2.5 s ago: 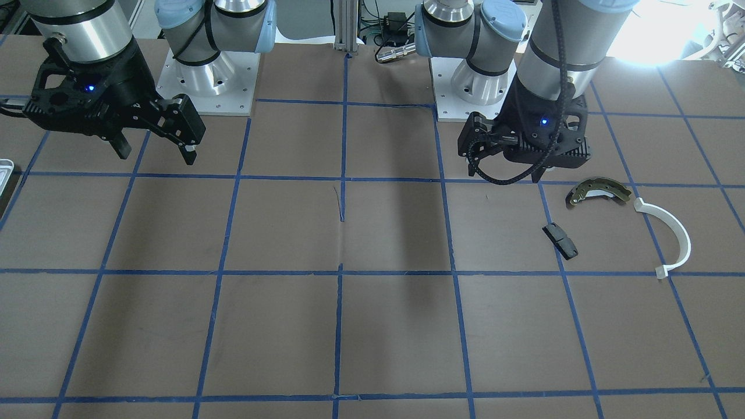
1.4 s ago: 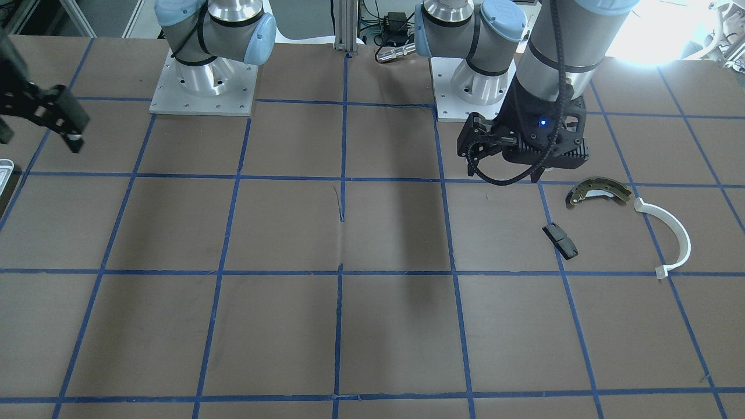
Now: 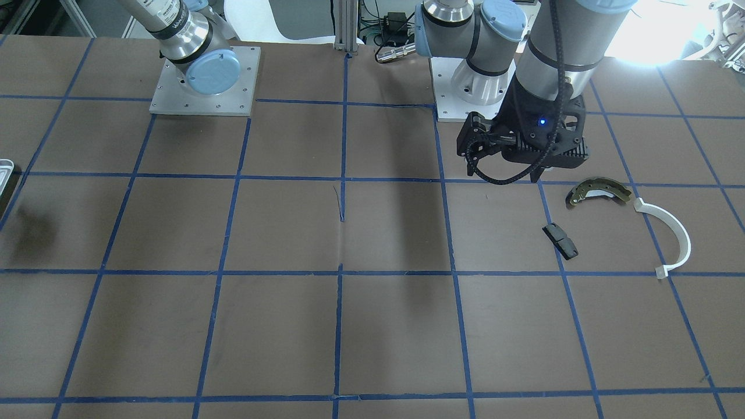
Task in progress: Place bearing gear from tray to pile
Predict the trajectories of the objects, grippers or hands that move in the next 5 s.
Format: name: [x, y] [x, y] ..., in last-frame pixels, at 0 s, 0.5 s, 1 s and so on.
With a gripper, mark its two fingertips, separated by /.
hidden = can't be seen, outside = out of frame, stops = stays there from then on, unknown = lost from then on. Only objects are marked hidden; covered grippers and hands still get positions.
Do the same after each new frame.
robot's right gripper: outside outside outside outside outside outside [7, 128]/outside [134, 148]/[126, 146] [258, 201]/[253, 199] [339, 241]/[334, 238] [354, 251]/[340, 241]

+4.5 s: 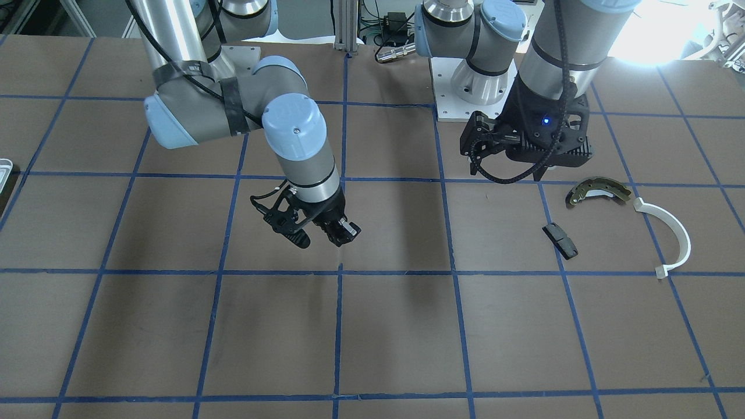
robot's left gripper: [532, 178]/[475, 172] [532, 177]/[475, 171] [514, 186]/[459, 182] [425, 230]/[375, 228] [377, 253]/[333, 255] [371, 265]/[331, 270] [371, 266]/[339, 268] [358, 273]/[349, 273] [405, 274]/[395, 273] [521, 262]/[511, 259] [596, 249]/[587, 246]
robot's right gripper: [339, 241]/[334, 238] [354, 251]/[340, 241] [320, 239]/[282, 217] [194, 185]/[145, 169] [54, 148]/outside outside outside outside outside outside outside

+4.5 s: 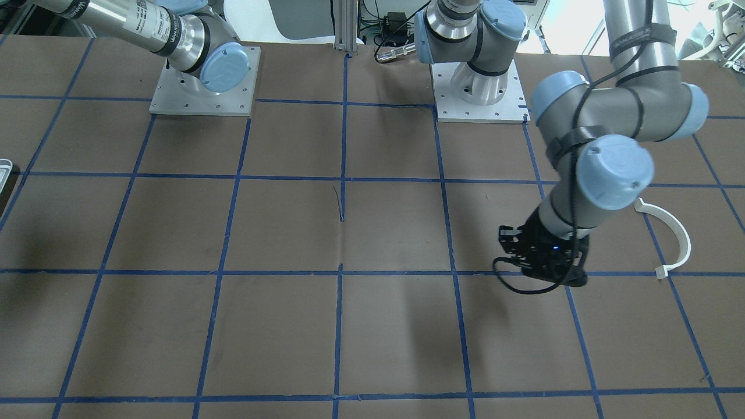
robot's left gripper: [521, 262]/[511, 259] [596, 249]/[587, 246] [601, 249]/[592, 247] [618, 249]/[593, 244] [634, 242]/[597, 238] [639, 236]/[600, 232] [645, 234]/[605, 230] [649, 236]/[604, 231] [606, 240]/[560, 234] [536, 235]/[491, 232] [435, 227]/[392, 230]
robot's right gripper: outside outside outside outside [77, 174]/[63, 170] [231, 212]/[220, 207] [325, 248]/[315, 244] [347, 257]/[337, 253] [357, 264]/[325, 251] [320, 255]/[274, 238] [251, 208]/[196, 197]

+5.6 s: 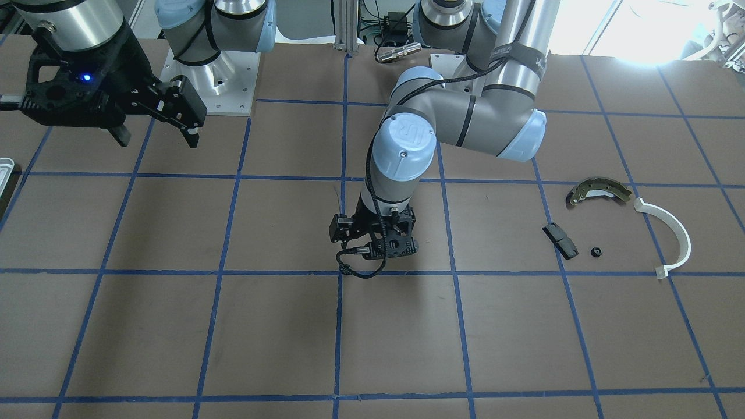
robot's left gripper: [378, 244]/[337, 249] [371, 256]/[333, 262] [360, 268]/[333, 271] [351, 272]/[341, 273] [410, 267]/[399, 268] [535, 241]/[524, 240] [617, 220]/[607, 219] [642, 232]/[632, 231] [617, 255]/[607, 254] stops
robot's right gripper: [188, 142]/[123, 141] [193, 153]/[131, 152] [190, 161]/[129, 158] [190, 159]/[131, 151] stops

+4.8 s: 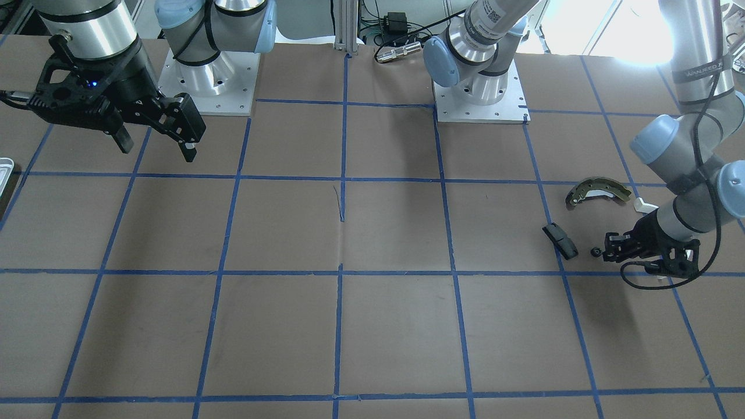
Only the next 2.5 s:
robot's left gripper: [614, 260]/[604, 259] [617, 257]/[607, 256] [631, 257]/[604, 253] [618, 243]/[577, 239] [539, 208]/[486, 204] [515, 187]/[456, 182]

